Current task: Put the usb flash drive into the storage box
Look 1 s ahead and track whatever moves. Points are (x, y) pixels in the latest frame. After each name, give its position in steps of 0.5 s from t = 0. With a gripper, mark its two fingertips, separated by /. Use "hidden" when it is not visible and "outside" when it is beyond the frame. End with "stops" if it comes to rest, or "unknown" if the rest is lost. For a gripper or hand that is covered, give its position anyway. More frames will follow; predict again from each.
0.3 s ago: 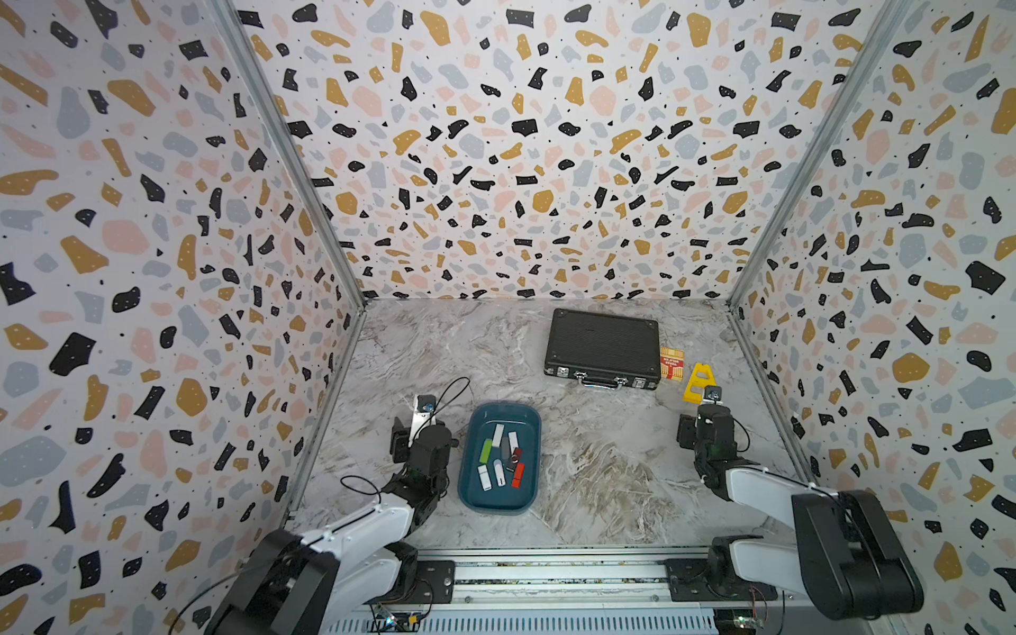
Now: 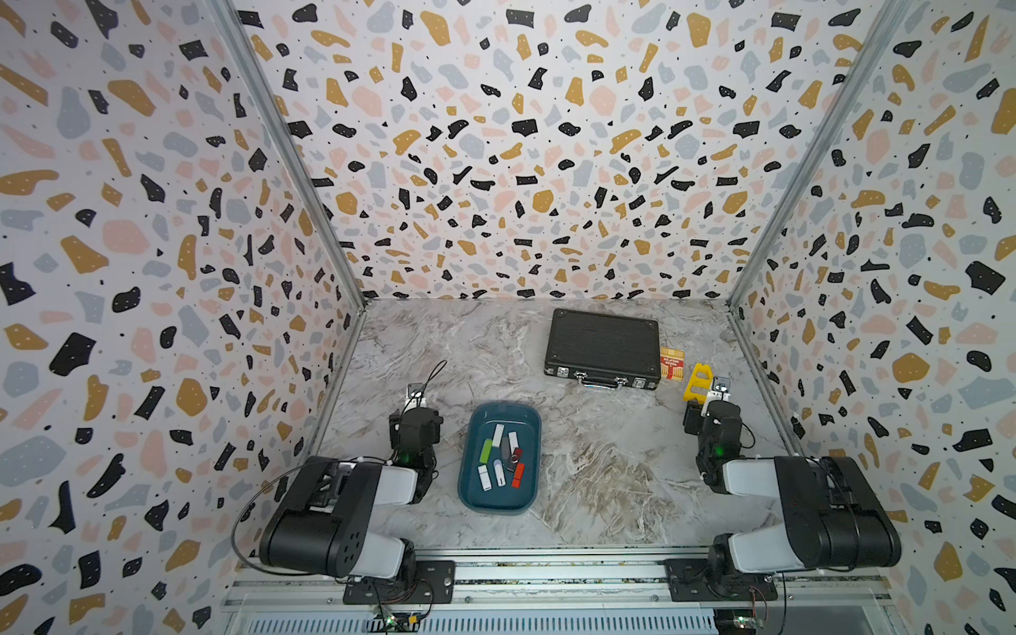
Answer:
robot's left gripper: (399, 412)/(424, 409) (406, 398)/(446, 398) (407, 398)/(447, 398)
robot's right gripper: (695, 400)/(722, 406) (676, 394)/(716, 397) (672, 394)/(712, 396)

